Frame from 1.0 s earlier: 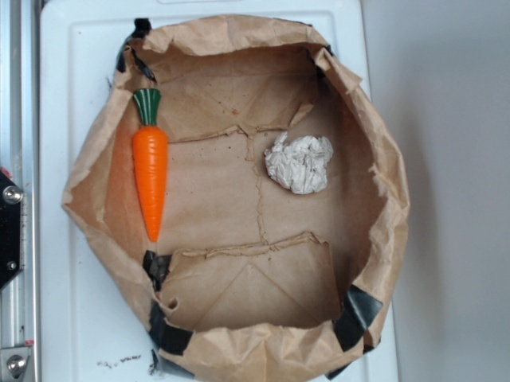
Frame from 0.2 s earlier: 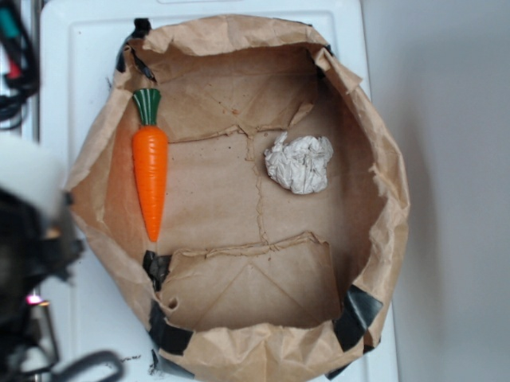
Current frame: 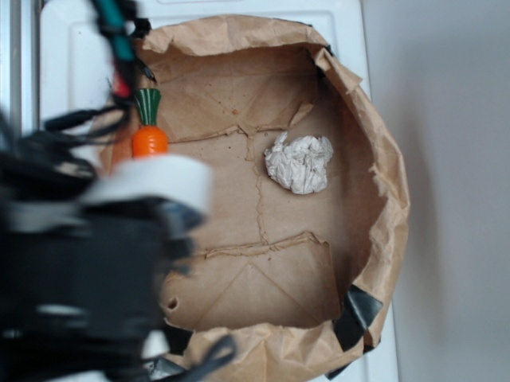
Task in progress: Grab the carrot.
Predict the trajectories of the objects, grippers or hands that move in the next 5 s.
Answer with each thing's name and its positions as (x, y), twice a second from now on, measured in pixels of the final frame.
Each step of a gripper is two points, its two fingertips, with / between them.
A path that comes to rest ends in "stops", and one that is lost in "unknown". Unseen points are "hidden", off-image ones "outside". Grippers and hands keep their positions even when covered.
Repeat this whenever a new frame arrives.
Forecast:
orange toy carrot: (150, 162) (150, 162) (150, 162) (150, 162) (150, 162) (150, 162) (150, 162) (150, 162) (150, 162) (154, 165) (175, 176)
black robot gripper: (52, 259)/(135, 275) (165, 215)/(252, 232) (171, 195)/(259, 219) (190, 190)/(276, 214) (208, 185)/(292, 209) (193, 162)/(275, 186) (155, 127)/(235, 151) (147, 132)/(223, 154) (142, 135)/(215, 156) (143, 142)/(212, 159) (159, 154)/(203, 164)

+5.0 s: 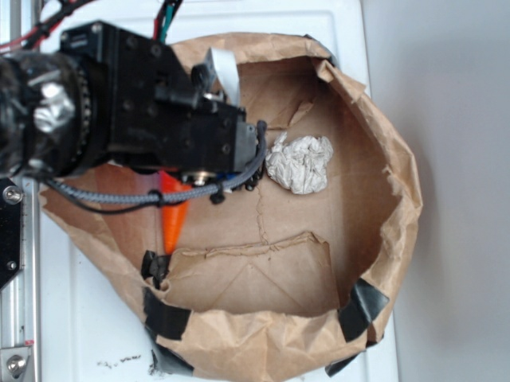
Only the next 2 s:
orange toy carrot: (175, 176) (177, 176) (182, 175) (161, 166) (171, 173)
black robot gripper: (159, 154)/(203, 164) (163, 155)/(199, 164) (171, 153)/(206, 163) (152, 142)/(187, 157) (167, 146)/(199, 169)

